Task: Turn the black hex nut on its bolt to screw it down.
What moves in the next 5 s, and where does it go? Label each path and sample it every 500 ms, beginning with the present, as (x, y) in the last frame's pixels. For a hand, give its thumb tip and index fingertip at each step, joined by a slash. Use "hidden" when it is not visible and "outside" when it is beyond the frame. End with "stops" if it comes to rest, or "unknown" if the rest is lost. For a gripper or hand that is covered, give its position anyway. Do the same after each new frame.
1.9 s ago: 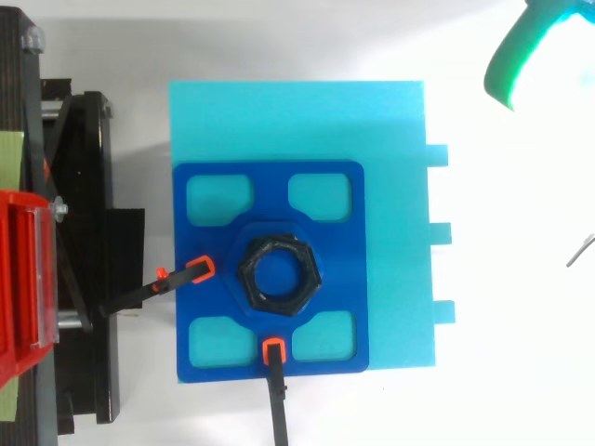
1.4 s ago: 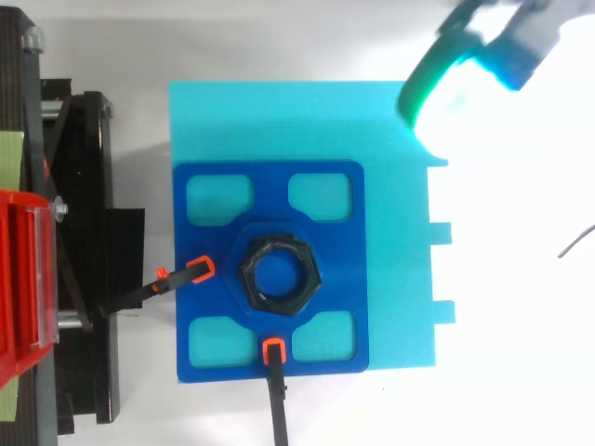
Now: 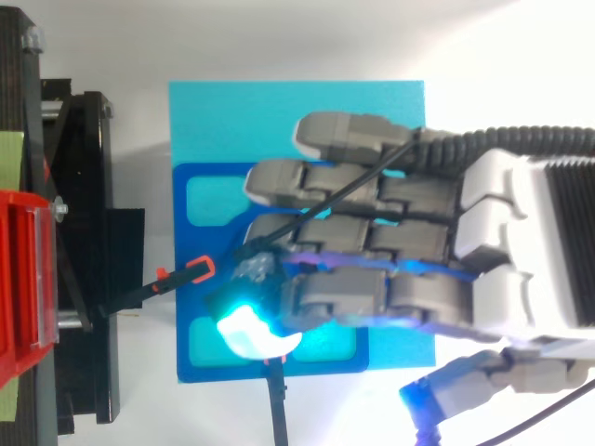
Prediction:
five-fingered robot hand: (355, 444)/(249, 342) (275, 444)/(189, 383) (260, 439)/(192, 372) (260, 426)/(205, 357) (260, 414)/(218, 342) (260, 416)/(219, 330) (264, 401)/(219, 309) (273, 358)/(221, 269) (279, 325)/(222, 238) (263, 409)/(198, 315) (256, 442)/(193, 355)

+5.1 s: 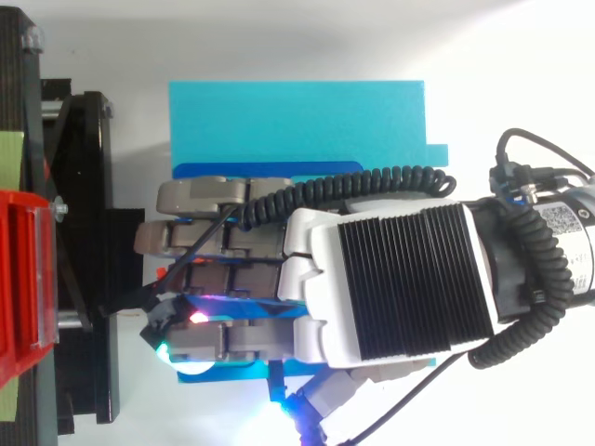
five-fingered robot hand: (255, 444)/(193, 361) (258, 426)/(198, 340) (259, 418)/(198, 332) (261, 412)/(197, 331) (263, 407)/(200, 329) (267, 396)/(206, 320) (271, 382)/(211, 307) (276, 366)/(217, 290) (289, 334)/(232, 257) (303, 299)/(251, 219) (287, 342)/(233, 256)

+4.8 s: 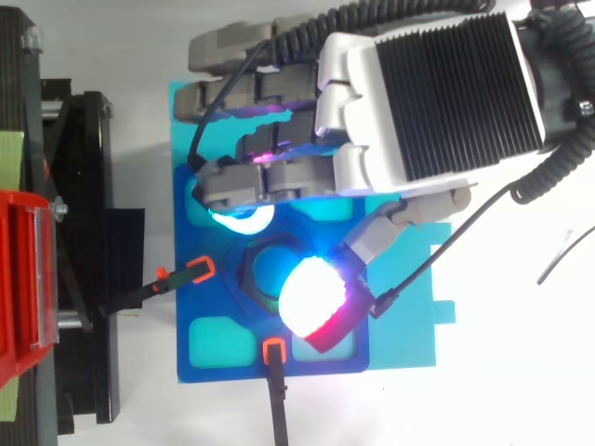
five-fingered robot hand: (301, 306)/(246, 220) (267, 398)/(212, 308) (261, 431)/(212, 346) (260, 424)/(210, 338) (259, 417)/(210, 330) (256, 415)/(208, 328) (252, 416)/(203, 331) (253, 411)/(205, 326) (258, 400)/(213, 317) (261, 382)/(216, 299) (265, 357)/(218, 275)

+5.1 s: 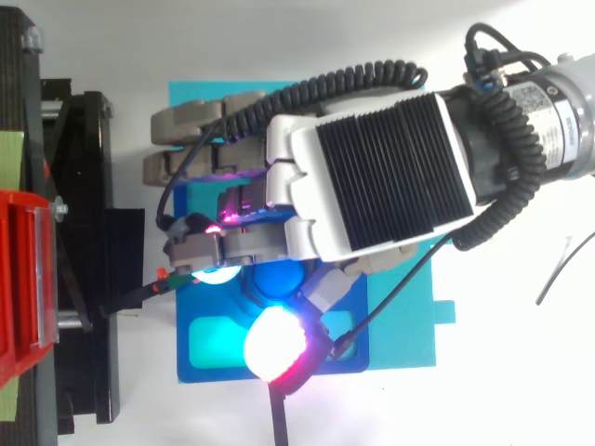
five-fingered robot hand: (266, 351)/(218, 270) (269, 320)/(219, 234) (250, 405)/(179, 316) (258, 439)/(195, 357) (263, 425)/(208, 346) (270, 396)/(218, 320) (277, 372)/(220, 301) (286, 339)/(227, 272) (293, 309)/(237, 243) (279, 339)/(218, 268) (263, 406)/(204, 329)

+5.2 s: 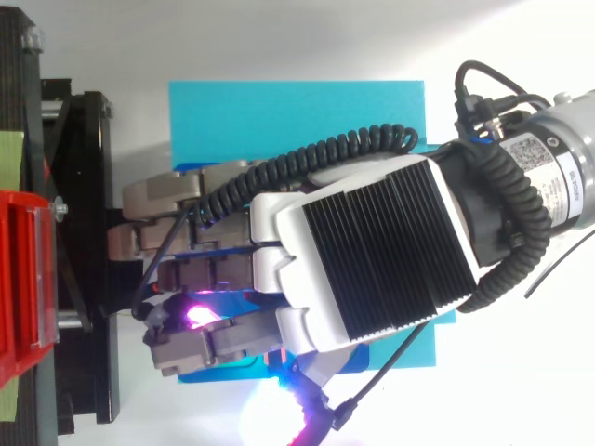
five-fingered robot hand: (262, 431)/(206, 351) (268, 411)/(210, 338) (274, 408)/(216, 337) (277, 400)/(221, 331) (283, 377)/(226, 311) (287, 327)/(233, 262) (284, 332)/(222, 264) (274, 381)/(201, 308) (263, 431)/(192, 362) (271, 416)/(206, 350) (279, 388)/(222, 323)

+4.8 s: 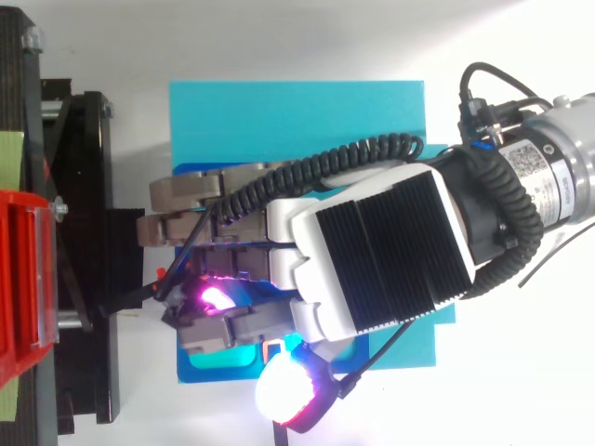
five-fingered robot hand: (278, 398)/(219, 332) (282, 374)/(225, 309) (291, 338)/(230, 276) (305, 306)/(246, 243) (305, 344)/(231, 273) (292, 398)/(216, 328) (289, 394)/(216, 331) (289, 375)/(219, 321) (291, 357)/(221, 310) (297, 340)/(220, 298) (301, 335)/(220, 294)

